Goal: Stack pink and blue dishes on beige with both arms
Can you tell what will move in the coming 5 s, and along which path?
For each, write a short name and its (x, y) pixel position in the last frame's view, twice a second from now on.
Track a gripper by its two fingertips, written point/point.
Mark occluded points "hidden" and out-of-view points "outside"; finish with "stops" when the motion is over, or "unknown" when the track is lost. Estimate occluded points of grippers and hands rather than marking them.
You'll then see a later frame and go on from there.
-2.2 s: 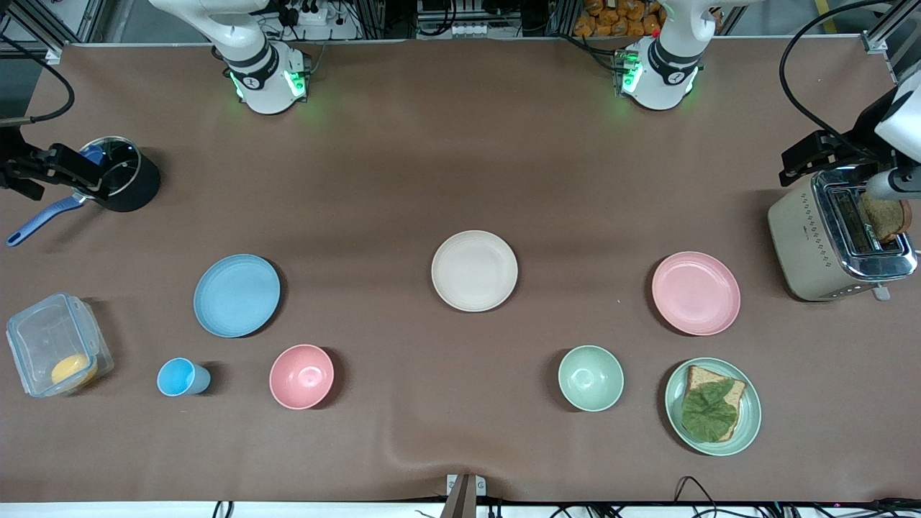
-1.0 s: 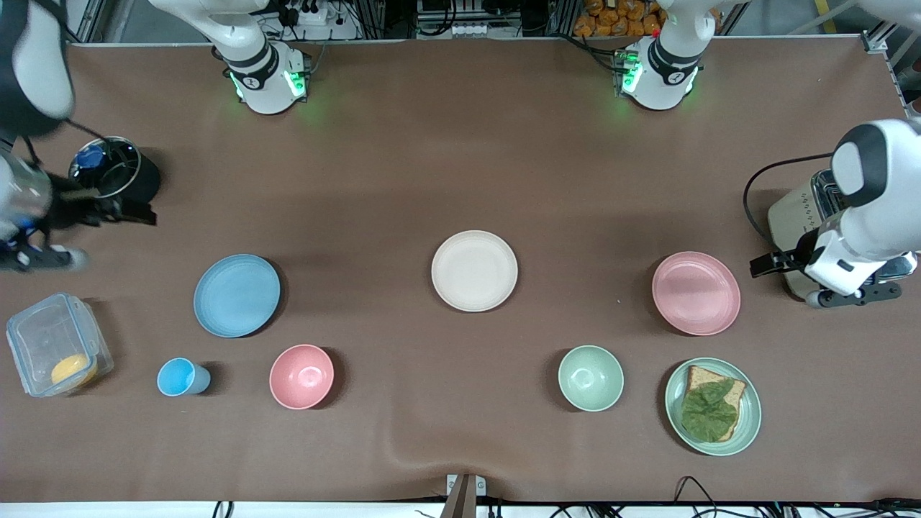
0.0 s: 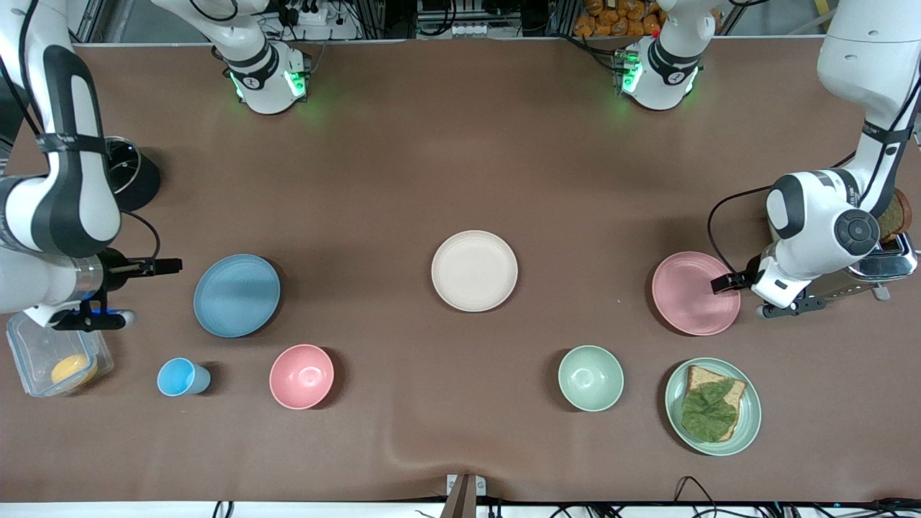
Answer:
pink plate: (696, 294) (696, 294) (698, 294) (698, 298) (641, 288) (563, 271) (519, 267) (485, 266) (477, 267) stops
blue plate: (237, 295) (237, 295) (237, 295) (237, 295) (238, 295) (240, 295) (246, 294) (254, 292) (273, 293) (295, 295) (311, 295)
robot's left gripper: (717, 292)/(752, 285) (723, 291)/(757, 284) (730, 291)/(742, 288) (742, 295)/(745, 294) (715, 283)/(717, 283) (613, 266)/(615, 266) (530, 254)/(532, 254) (521, 259)/(523, 258) (516, 264)/(518, 263) (511, 261)/(515, 261) (515, 278)/(546, 273)
robot's right gripper: (137, 266)/(179, 265) (161, 291)/(199, 290) (175, 295)/(211, 295) (187, 292)/(222, 293) (201, 291)/(217, 291) (204, 291)/(206, 291) (200, 294)/(202, 293) (210, 290)/(211, 290) (234, 290)/(235, 290) (254, 289)/(255, 289) (266, 287)/(267, 288)

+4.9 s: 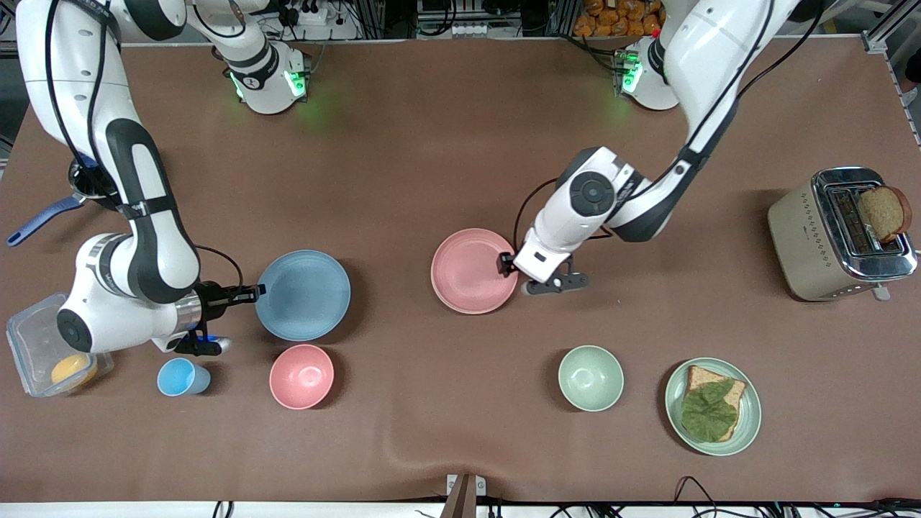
blue plate: (302, 295) (359, 294) (415, 283) (447, 277) (463, 273) (475, 269) stops
robot's left gripper: (506, 273)/(532, 270) (613, 278)/(658, 265) (697, 245)/(753, 233) (760, 220)/(823, 214) (783, 197)/(848, 193) (783, 185)/(849, 182) (783, 179)/(848, 175) (791, 174)/(857, 171) stops
robot's right gripper: (262, 288)/(263, 288) (320, 280)/(322, 280) (378, 264)/(379, 265) (414, 251)/(415, 252) (431, 248)/(433, 249) (441, 244)/(442, 245) (421, 244)/(437, 253) (279, 266)/(317, 273) (146, 255)/(193, 253) (69, 201)/(123, 198) (59, 210)/(113, 209)

